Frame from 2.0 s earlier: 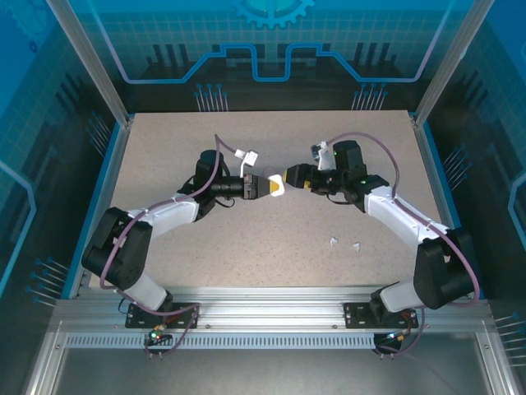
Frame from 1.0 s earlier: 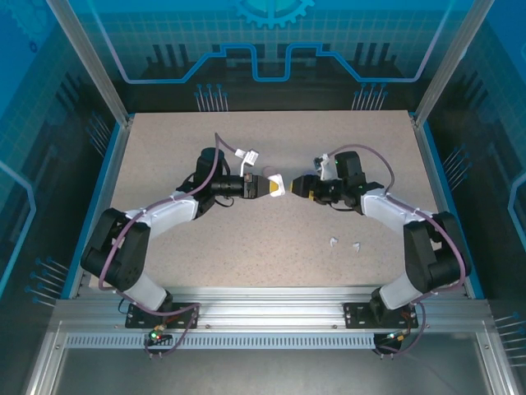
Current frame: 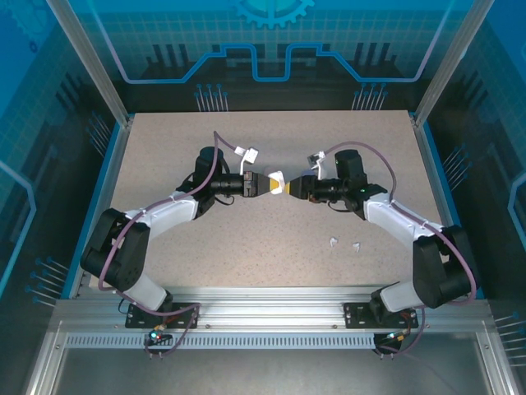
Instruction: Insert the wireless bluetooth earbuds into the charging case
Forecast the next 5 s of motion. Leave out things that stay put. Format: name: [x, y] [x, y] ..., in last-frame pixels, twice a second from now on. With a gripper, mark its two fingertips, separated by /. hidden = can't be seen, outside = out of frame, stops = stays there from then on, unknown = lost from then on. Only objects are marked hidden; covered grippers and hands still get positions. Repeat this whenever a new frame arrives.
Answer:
white charging case: [276, 182] [276, 181] [277, 178] [280, 173] [284, 169] [282, 173] [280, 177] [279, 179] [279, 179] [273, 176] [264, 166]
robot's left gripper: [275, 184]/[277, 184] [276, 183]/[277, 183] [276, 181]/[278, 182] [268, 177]/[278, 179] [271, 169]/[278, 173] [273, 173]/[278, 175] [274, 179]/[278, 180] [275, 181]/[278, 182] [276, 183]/[277, 183] [272, 185]/[274, 186] [262, 165]/[265, 168]
robot's right gripper: [285, 189]/[292, 191] [283, 185]/[287, 186] [282, 183]/[282, 184] [290, 173]/[290, 173] [294, 171]/[294, 171] [290, 179]/[290, 178] [287, 178]/[287, 178] [285, 178]/[285, 178] [284, 178]/[284, 177] [302, 157]/[315, 154] [322, 200]/[338, 204]

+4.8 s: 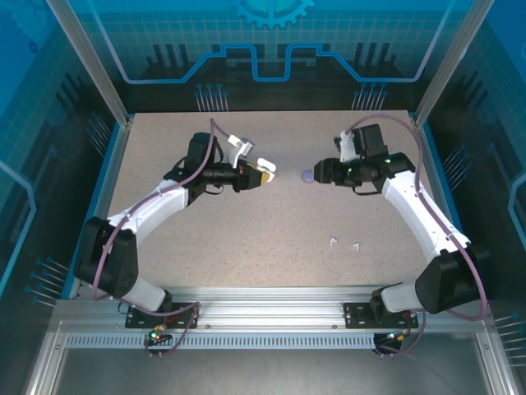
white charging case: [265, 170] [262, 159] [258, 149] [256, 140] [257, 142] [258, 143] stops
robot's left gripper: [265, 174]/[267, 176] [263, 155]/[267, 159] [257, 142]/[263, 146] [256, 143]/[261, 147] [258, 144]/[263, 148] [259, 146]/[264, 150] stops
robot's right gripper: [316, 174]/[331, 176] [326, 223]/[342, 229] [325, 238]/[341, 244] [328, 237]/[340, 241] [327, 236]/[338, 239] [327, 236]/[338, 240] [329, 237]/[335, 239] [327, 237]/[337, 242] [327, 239]/[338, 243] [326, 237]/[336, 239] [328, 236]/[332, 237]

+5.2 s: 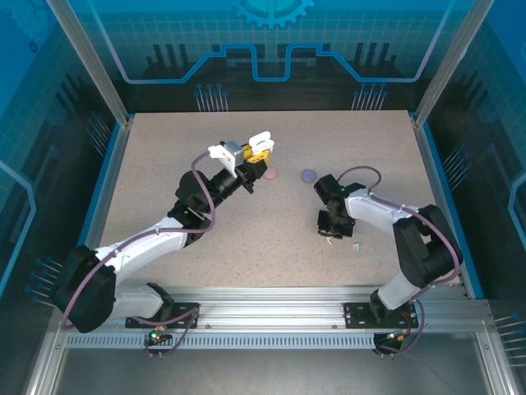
white earbud: [330, 239] [325, 224] [321, 235] [320, 235] [319, 235] [319, 235] [319, 235] [319, 235] [319, 235] [318, 234] [318, 226]
robot's right gripper: [328, 234]/[331, 235] [324, 218]/[328, 219] [320, 229]/[324, 231] [311, 223]/[327, 229] [304, 224]/[320, 223] [311, 234]/[327, 234] [313, 235]/[327, 234] [312, 232]/[325, 232] [314, 233]/[324, 232] [315, 232]/[322, 232] [315, 226]/[321, 226]

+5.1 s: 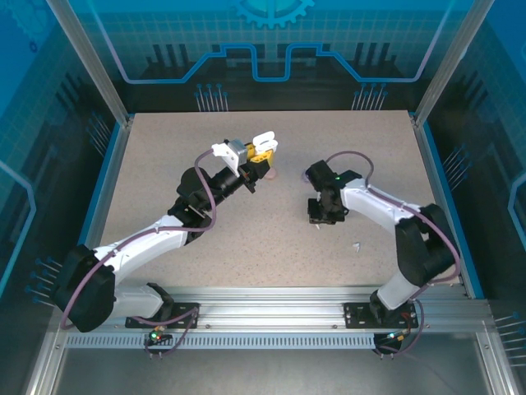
white charging case: [265, 144] [270, 143] [287, 130] [297, 118] [298, 117] [298, 117] [299, 118] [300, 120] [295, 124] [287, 128] [279, 132]
white earbud: [318, 224] hidden hidden hidden hidden hidden hidden hidden hidden hidden [275, 138]
robot's left gripper: [266, 146]/[271, 151] [271, 145]/[275, 150] [286, 131]/[292, 137] [296, 118]/[303, 123] [299, 119]/[305, 124] [300, 120]/[306, 125] [300, 121]/[306, 126] [301, 123]/[307, 128] [301, 124]/[307, 129] [296, 126]/[302, 131] [280, 134]/[286, 139]
robot's right gripper: [315, 220]/[322, 221] [313, 157]/[320, 158] [315, 114]/[322, 115] [302, 112]/[308, 113] [304, 111]/[310, 112] [301, 115]/[307, 116] [300, 117]/[305, 118] [300, 121]/[306, 122] [298, 116]/[312, 121] [329, 106]/[349, 117] [352, 189]/[372, 203]

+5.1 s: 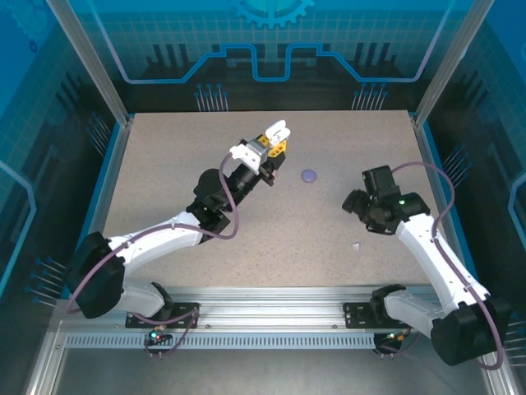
robot's right gripper: [351, 205]/[371, 219] [348, 235]/[366, 248] [341, 235]/[359, 248] [346, 239]/[365, 252] [348, 239]/[363, 248] [350, 240]/[363, 248] [349, 241]/[360, 247] [349, 241]/[358, 246] [351, 242]/[358, 246] [349, 232]/[355, 235] [336, 167]/[342, 168]

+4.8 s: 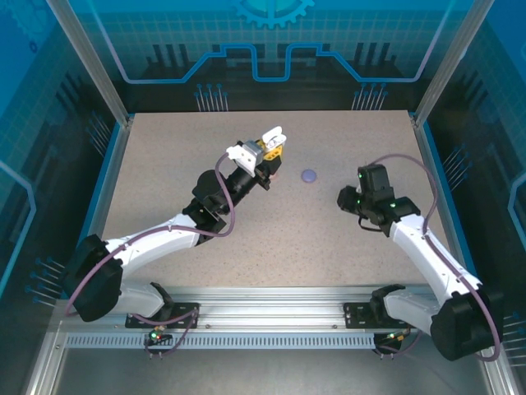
white charging case: [275, 139] [278, 148] [281, 149] [284, 148] [285, 149] [284, 148] [284, 147] [285, 146] [287, 144] stops
white earbud: [271, 143] [275, 151] [277, 152] [280, 152] [281, 153] [280, 151] [280, 150] [281, 149] [283, 148] stops
white earbud: hidden hidden hidden hidden hidden hidden hidden hidden hidden [292, 143] [301, 173]
robot's left gripper: [274, 142]/[279, 146] [277, 150]/[283, 155] [282, 152]/[287, 157] [284, 151]/[289, 156] [286, 152]/[291, 158] [286, 151]/[291, 156] [287, 149]/[291, 154] [287, 149]/[291, 154] [287, 148]/[292, 154] [290, 146]/[294, 151] [292, 148]/[296, 153]
robot's right gripper: [342, 197]/[349, 199] [324, 125]/[332, 124] [301, 120]/[308, 116] [294, 130]/[300, 125] [296, 136]/[302, 131] stops

